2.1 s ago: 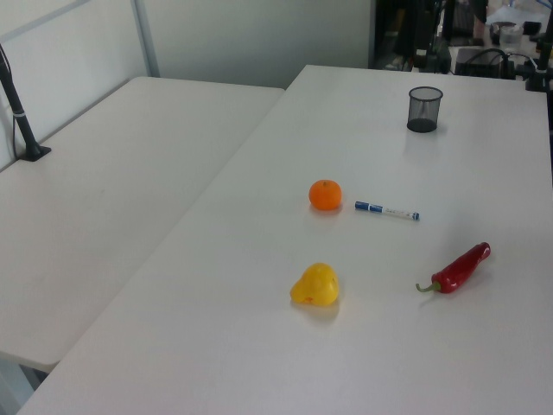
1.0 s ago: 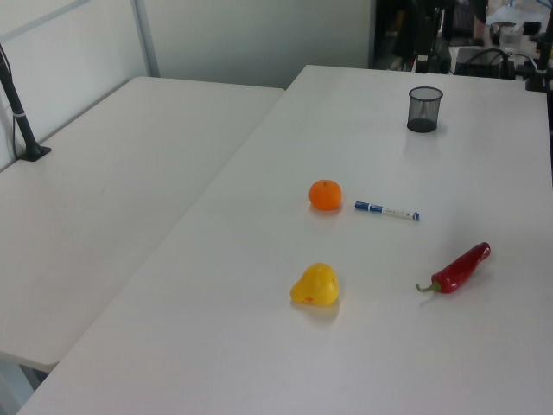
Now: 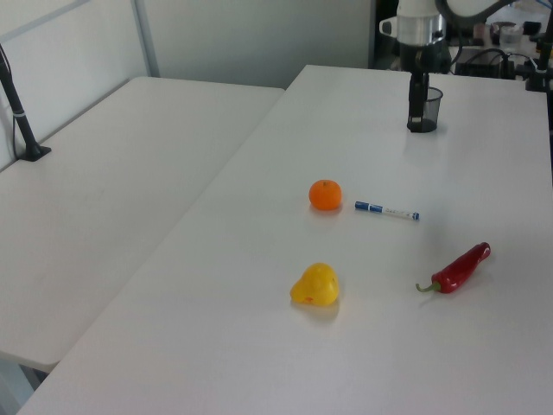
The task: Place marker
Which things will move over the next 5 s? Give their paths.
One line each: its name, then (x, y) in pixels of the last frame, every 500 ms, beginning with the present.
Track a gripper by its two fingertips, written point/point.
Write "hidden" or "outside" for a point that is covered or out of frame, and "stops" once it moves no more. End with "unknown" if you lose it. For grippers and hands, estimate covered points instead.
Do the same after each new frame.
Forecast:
blue and white marker: (387, 211) (387, 211) (387, 211) (387, 211) (387, 210) (387, 208) (389, 191) (397, 154) (404, 110) (414, 69) (418, 38)
gripper: (418, 114)/(415, 132) (400, 143)/(396, 163) (392, 170)/(389, 190) (386, 186)/(381, 204) (383, 201)/(379, 213) (381, 206)/(380, 210) (380, 195)/(378, 198) (391, 151)/(389, 155) (396, 110)/(394, 113) (412, 64)/(410, 66) (410, 29)/(408, 31)

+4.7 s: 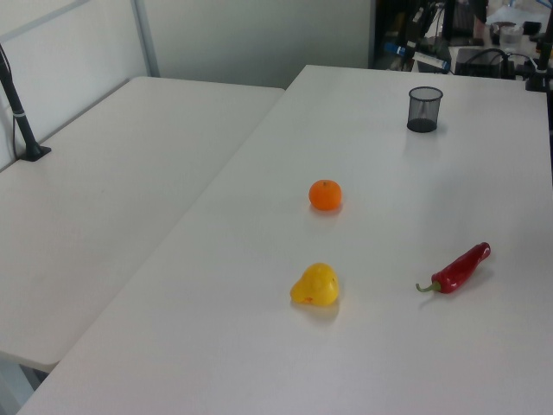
blue and white marker: (418, 56) (417, 30) (426, 35) (418, 53) (418, 68) (418, 82) (421, 92) (424, 101) stops
gripper: (410, 53)/(408, 56) (411, 24)/(409, 26) (420, 28)/(417, 31) (413, 47)/(410, 50) (414, 65)/(411, 68) (415, 76)/(411, 79) (420, 72)/(410, 81) (431, 54)/(412, 70) (442, 31)/(422, 43) (451, 16)/(432, 26) (451, 18)/(438, 24)

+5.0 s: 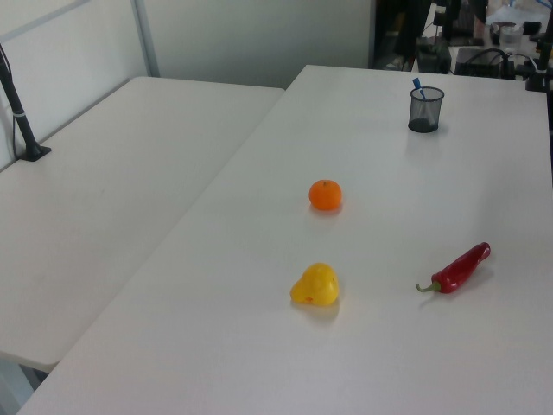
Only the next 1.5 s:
gripper: (450, 19)/(438, 26) (438, 34)/(431, 43) (427, 53)/(422, 66) (423, 51)/(419, 65)

